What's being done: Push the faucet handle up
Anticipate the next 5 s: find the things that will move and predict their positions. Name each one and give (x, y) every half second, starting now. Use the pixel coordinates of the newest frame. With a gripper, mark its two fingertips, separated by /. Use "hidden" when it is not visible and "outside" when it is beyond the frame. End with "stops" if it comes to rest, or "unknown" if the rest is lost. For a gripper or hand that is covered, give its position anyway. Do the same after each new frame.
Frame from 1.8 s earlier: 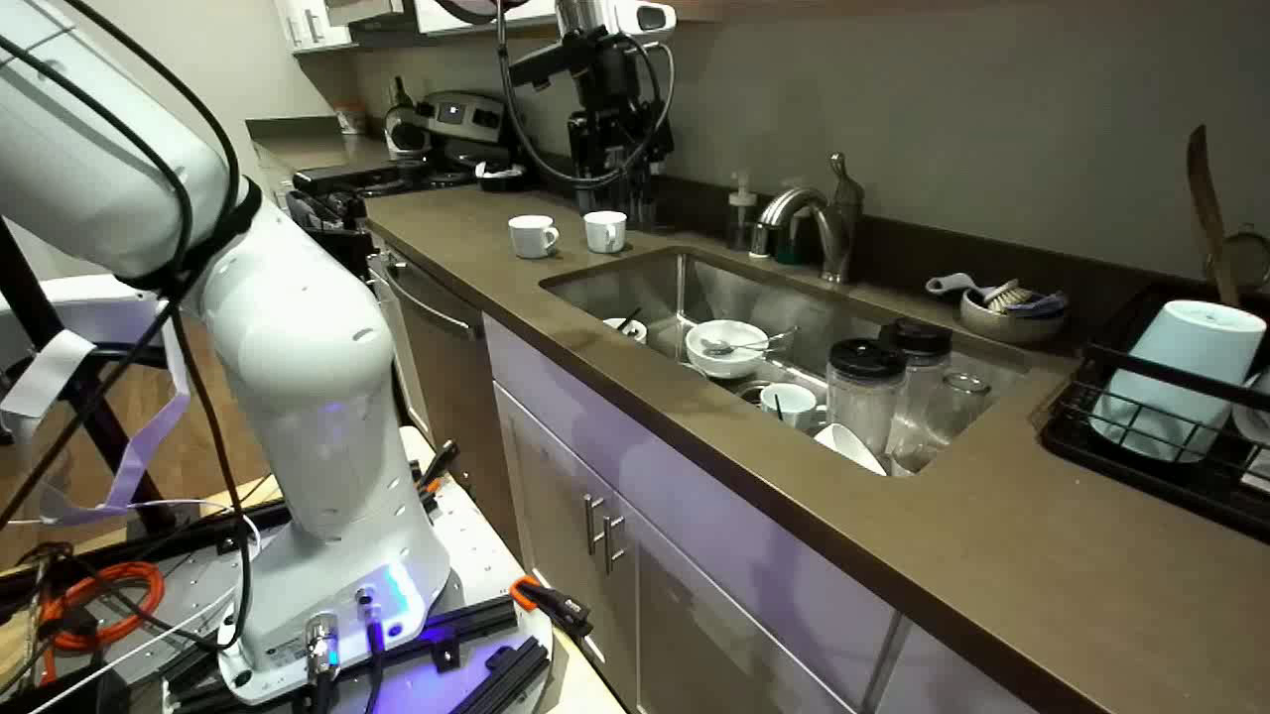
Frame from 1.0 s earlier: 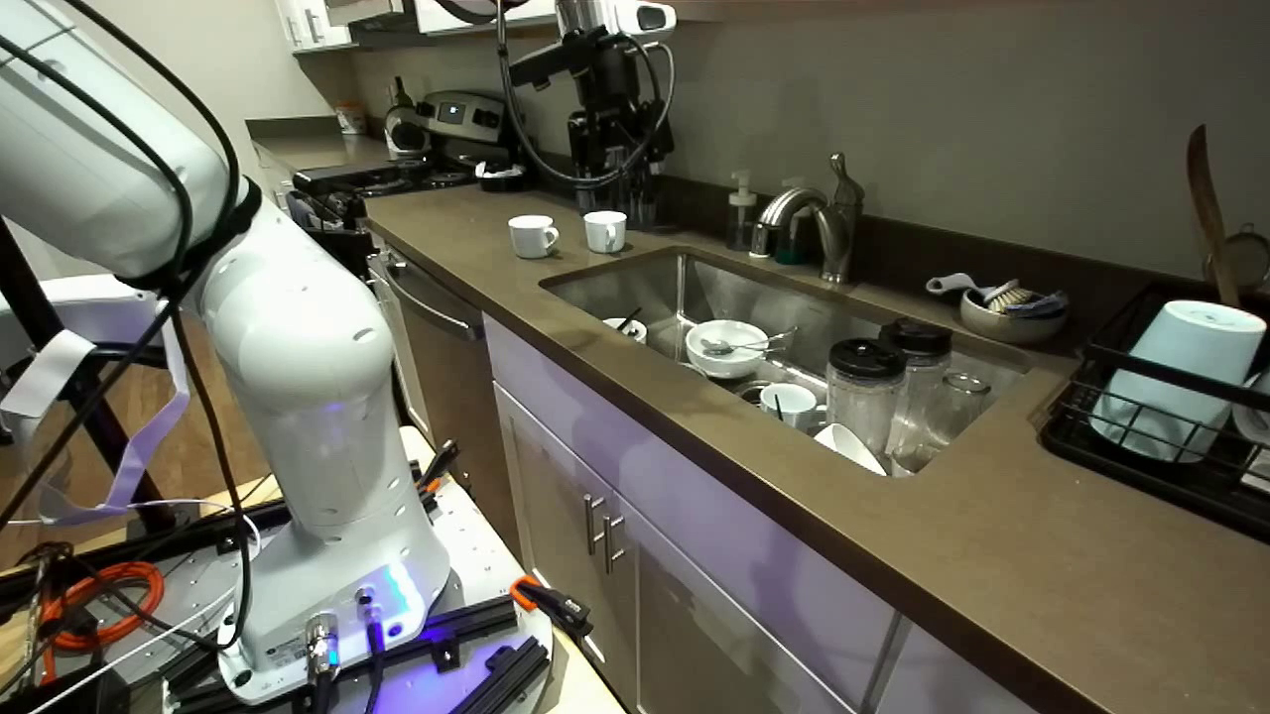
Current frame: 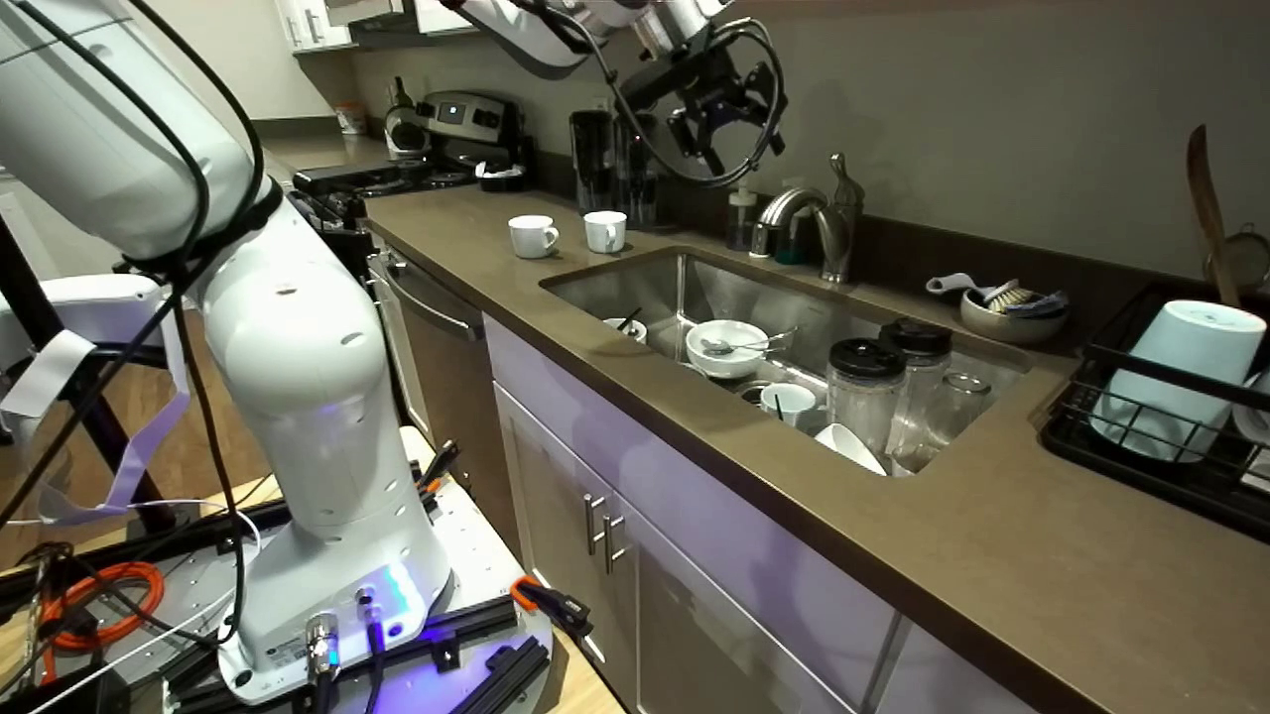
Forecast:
gripper: (779, 152)/(725, 174) (851, 124)/(792, 144) (859, 144)/(802, 155) (862, 152)/(825, 159) (854, 159)/(833, 162) (844, 166)/(843, 166) (851, 170)/(848, 170) (840, 175)/(837, 176) (841, 168)/(838, 169) (853, 168)/(850, 168) (859, 164)/(856, 164)

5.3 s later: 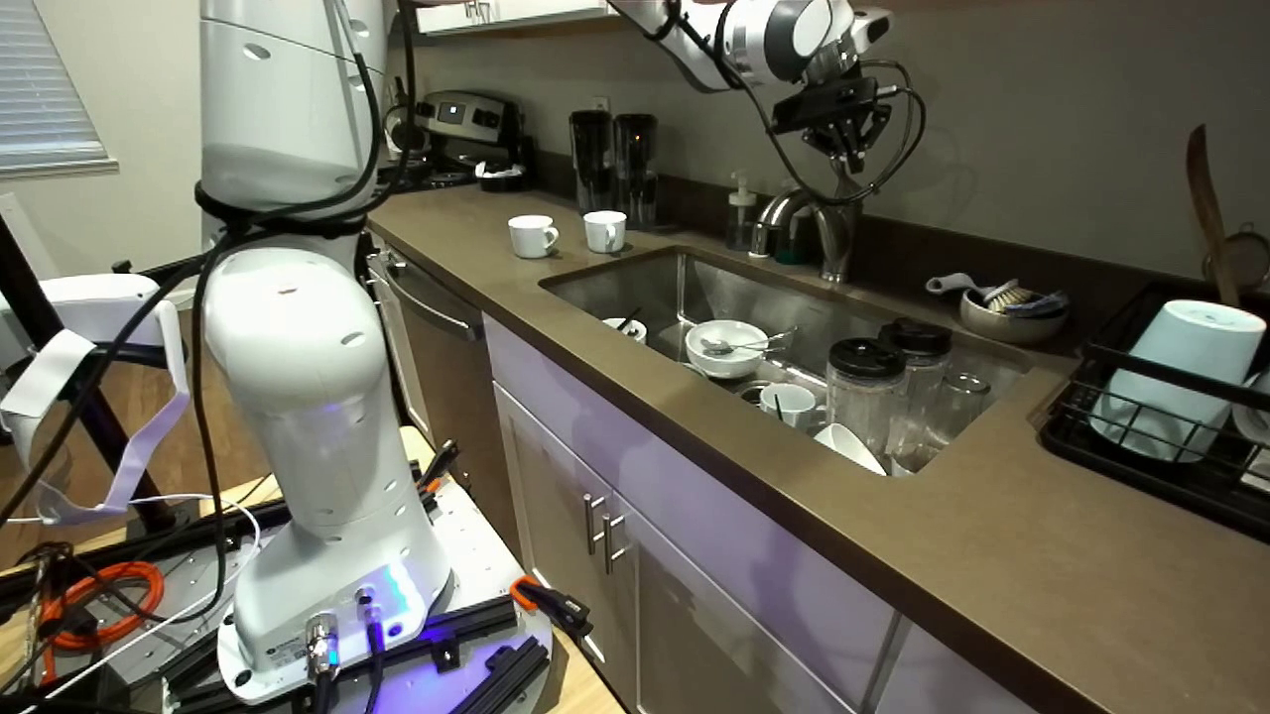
gripper: (861, 169)/(858, 169) (854, 172)/(851, 172) (838, 182)/(835, 182) (839, 174)/(836, 174) (846, 169)/(843, 170) (846, 169)/(843, 169) (846, 168)/(844, 168) (846, 167)/(843, 168) (846, 165)/(844, 166) (851, 154)/(848, 155) (861, 158)/(858, 158)

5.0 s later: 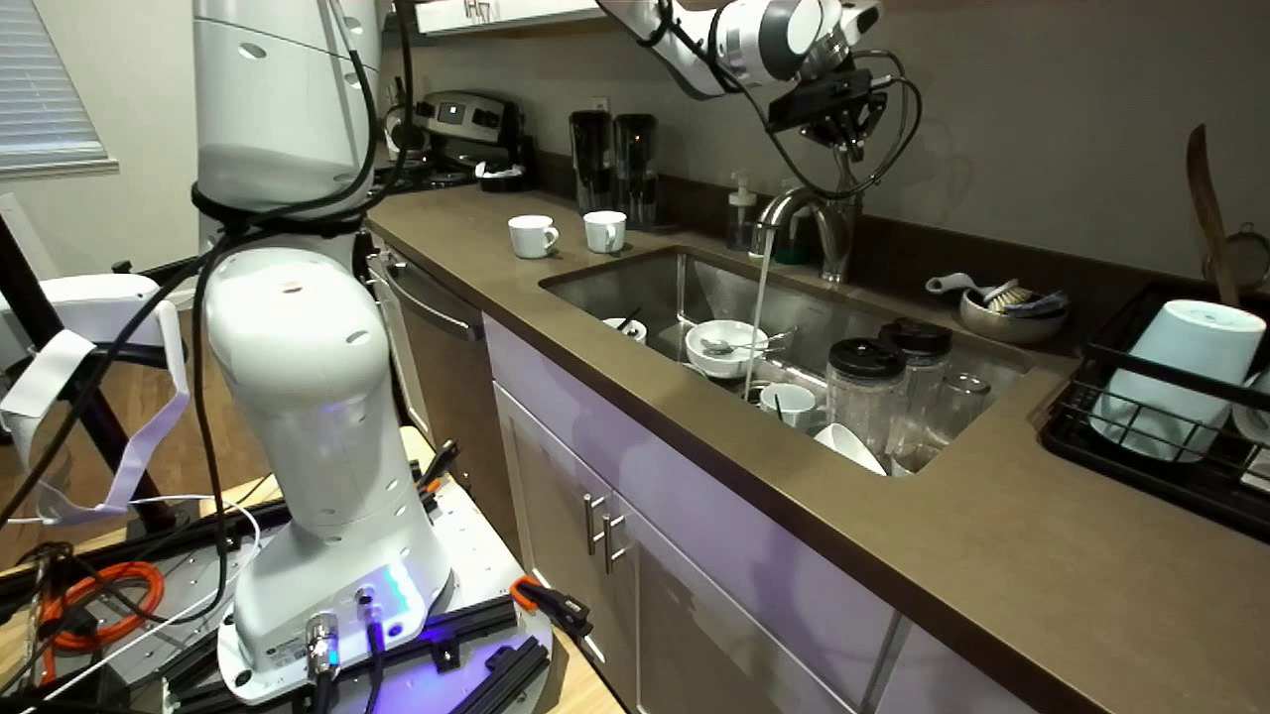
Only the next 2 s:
gripper: (861, 158)/(858, 158) (858, 177)/(855, 177) (829, 193)/(826, 194) (792, 204)/(789, 205) (742, 215)/(740, 215)

